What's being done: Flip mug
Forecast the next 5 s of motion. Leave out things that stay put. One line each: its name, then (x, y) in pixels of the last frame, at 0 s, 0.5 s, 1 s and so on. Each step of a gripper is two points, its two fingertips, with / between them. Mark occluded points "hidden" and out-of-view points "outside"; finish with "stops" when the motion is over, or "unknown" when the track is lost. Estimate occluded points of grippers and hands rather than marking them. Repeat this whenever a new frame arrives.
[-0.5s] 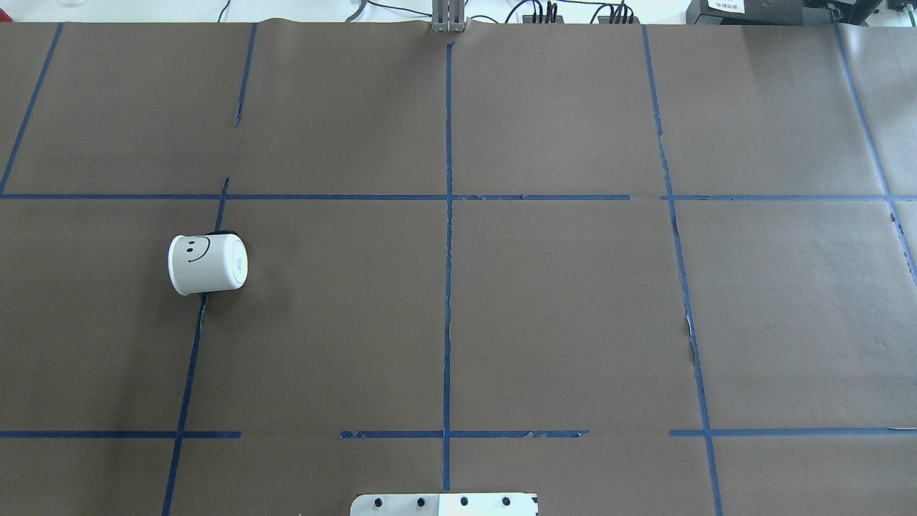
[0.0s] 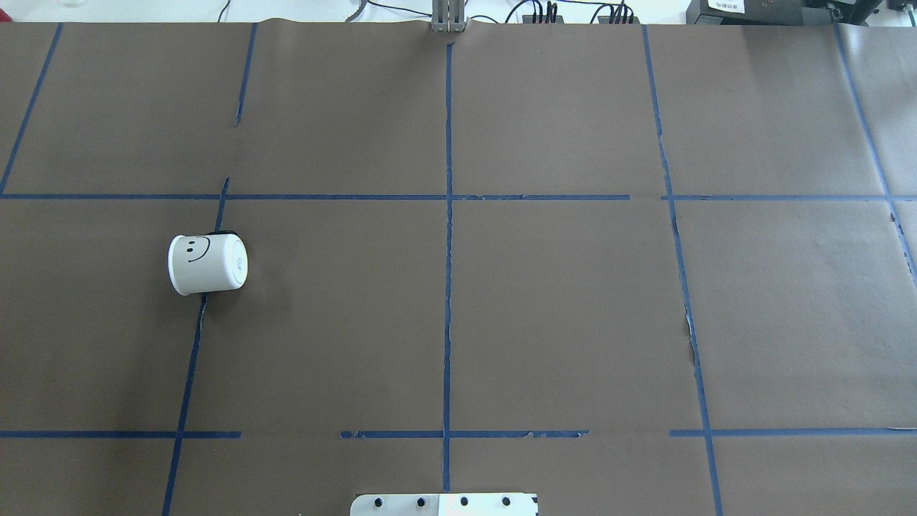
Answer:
white smiley mug: (208, 264) (208, 264) (208, 264) (208, 264) (208, 264) (208, 264) (230, 248) (255, 231) (301, 223) (369, 223) (420, 245)
robot's left gripper: outside outside outside (39, 260)/(74, 240) (137, 245)/(151, 219) (186, 246)/(197, 222) (218, 245)/(221, 237) (247, 214)/(248, 212) (293, 206)/(294, 204) (390, 186)/(393, 184) (442, 226)/(445, 224)

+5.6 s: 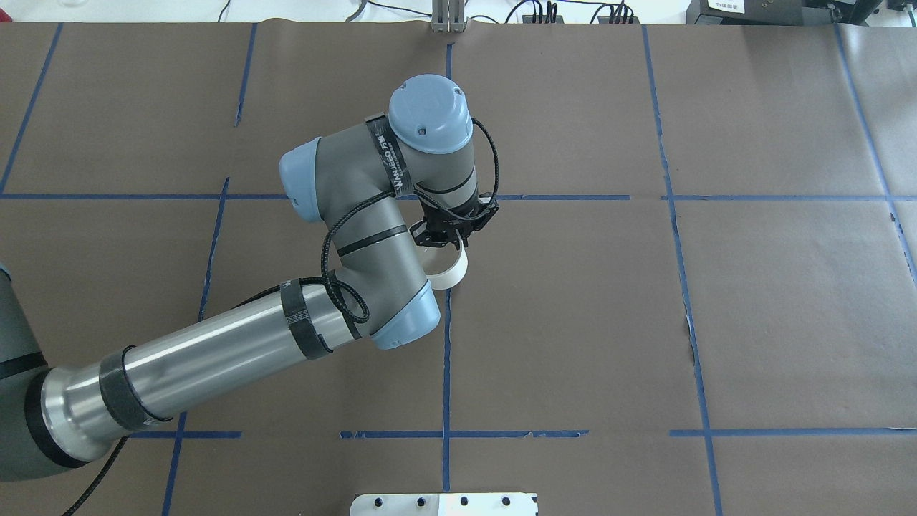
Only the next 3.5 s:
robot's left gripper: (453, 245)/(461, 242) (424, 238)/(475, 217) (253, 155)/(316, 146) outside/(48, 124) outside outside stops

